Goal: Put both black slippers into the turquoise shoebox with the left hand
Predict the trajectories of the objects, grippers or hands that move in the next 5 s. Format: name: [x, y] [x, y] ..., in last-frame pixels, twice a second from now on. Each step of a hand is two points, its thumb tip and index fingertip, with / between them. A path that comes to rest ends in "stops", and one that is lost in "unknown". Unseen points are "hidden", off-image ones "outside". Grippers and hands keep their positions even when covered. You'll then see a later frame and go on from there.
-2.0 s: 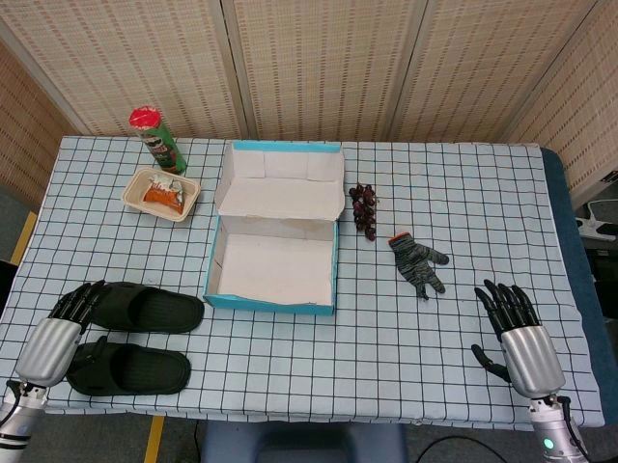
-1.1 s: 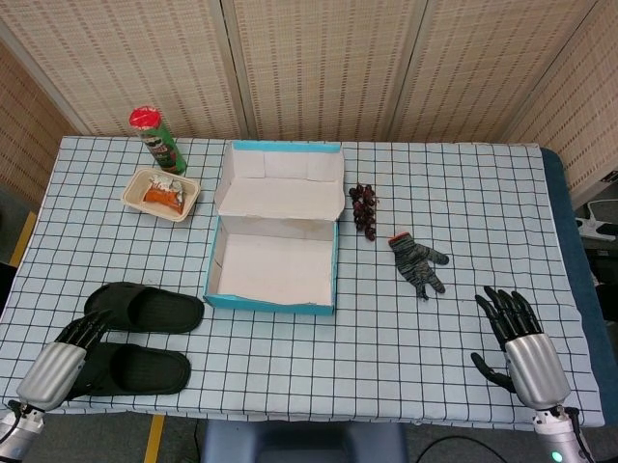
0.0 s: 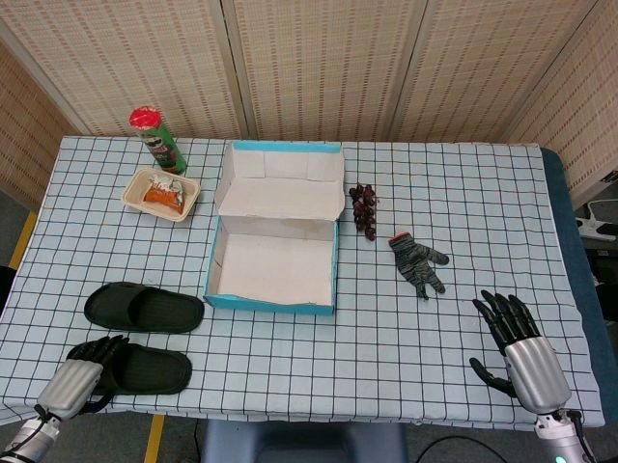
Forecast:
black slipper: [129, 369] [127, 367] [117, 358] [156, 314] [233, 269] [290, 246] [287, 244] [277, 250] [272, 255] [284, 258] [286, 256]
left robot hand: [113, 394]/[128, 339] [112, 391]/[129, 348] [99, 384]/[115, 337] [135, 341]/[154, 293] [212, 287]/[230, 246] [270, 258]/[288, 223] [270, 255]/[287, 223] [265, 259]/[278, 231] [262, 264]/[276, 234] [268, 266]/[286, 232] [247, 271]/[268, 227]
right robot hand: [471, 360]/[473, 300] [470, 360]/[472, 300] [471, 359]/[473, 300] [467, 361]/[467, 302] [471, 352]/[472, 293] [475, 345]/[478, 287] [474, 346]/[476, 287] [474, 349]/[476, 290] [471, 351]/[471, 292] [470, 352]/[471, 293] [469, 356]/[469, 296]

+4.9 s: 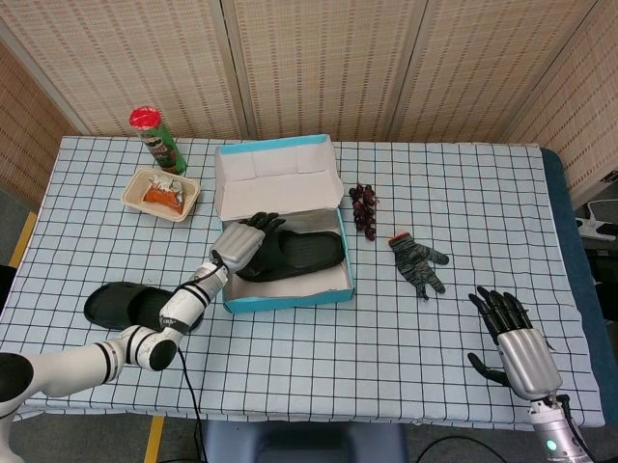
black slipper: [143, 308] [143, 308] [142, 308] [140, 308] [140, 308] [141, 304] [141, 301] [137, 297] [137, 286] [187, 277] [266, 280]
left robot hand: [265, 263]/[285, 221] [178, 300]/[199, 251] [137, 319]/[155, 270] [130, 328]/[149, 271] [129, 331]/[146, 281] [135, 325]/[150, 280] [137, 320]/[147, 282] [133, 316]/[140, 281] [131, 307]/[140, 269] [178, 297]/[188, 257] [252, 293]/[266, 258]
right robot hand: [469, 355]/[469, 295] [467, 359]/[466, 298] [465, 361]/[463, 301] [464, 362]/[461, 302] [463, 362]/[461, 302] [463, 362]/[460, 303] [462, 363]/[459, 303] [461, 363]/[458, 303] [459, 364]/[455, 304] stops

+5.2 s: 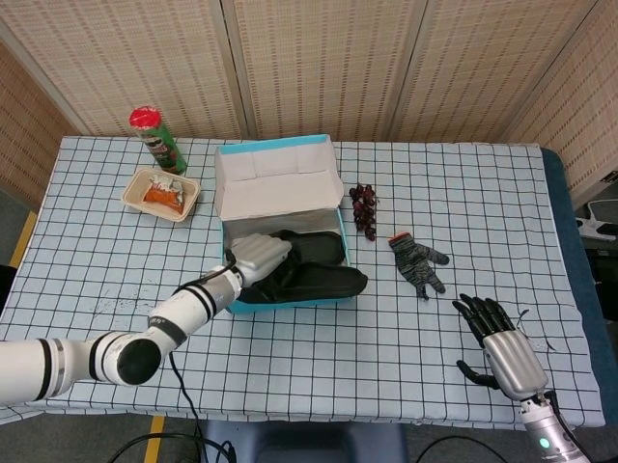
black slipper: [286, 256] [286, 256] [285, 258] [285, 258] [285, 257] [281, 259] [274, 258] [270, 258] [267, 262] [268, 255] [265, 258]
black slipper: [297, 284] [276, 292] [278, 293] [286, 291] [290, 289] [282, 294] [275, 296] [271, 297] [265, 300] [269, 292] [264, 293]
turquoise shoebox: [284, 227] [283, 227] [282, 230] [283, 231] [284, 230] [278, 232] [267, 233] [262, 233] stops
left robot hand: [280, 292]/[297, 260] [275, 292]/[291, 270] [282, 293]/[296, 270] [288, 292]/[305, 269] [292, 293]/[308, 271] [285, 297]/[300, 276] [278, 299]/[294, 278] [272, 298]/[289, 276] [265, 299]/[284, 274] [265, 292]/[284, 268] [254, 291]/[270, 266]

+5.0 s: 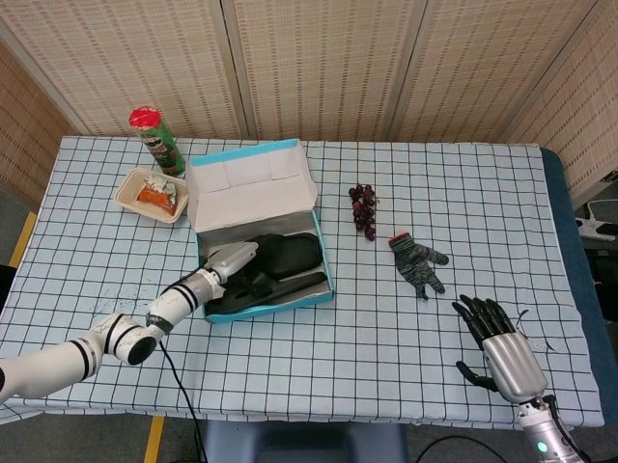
black slipper: [265, 258] [265, 258] [265, 258] [264, 256] [264, 256] [263, 256] [261, 257] [263, 264] [264, 268] [270, 272] [266, 268]
black slipper: [264, 293] [263, 292] [264, 290] [264, 287] [264, 287] [263, 291] [262, 292] [261, 297] [261, 297] [271, 304] [266, 303]
left robot hand: [254, 291]/[270, 266] [250, 287]/[275, 239] [251, 285]/[265, 246] [249, 280]/[262, 247] [249, 283]/[266, 245] [251, 285]/[263, 242] [248, 287]/[260, 244] [248, 290]/[264, 242] [247, 289]/[262, 240] [258, 296]/[275, 249] [258, 296]/[276, 246]
right robot hand: [458, 363]/[453, 303] [457, 363]/[452, 304] [455, 365]/[449, 306] [454, 366]/[448, 307] [454, 366]/[448, 307] [456, 363]/[451, 305] [458, 363]/[453, 304] [456, 364]/[451, 305] [438, 364]/[429, 307] [360, 355]/[332, 307] [310, 346]/[275, 304]

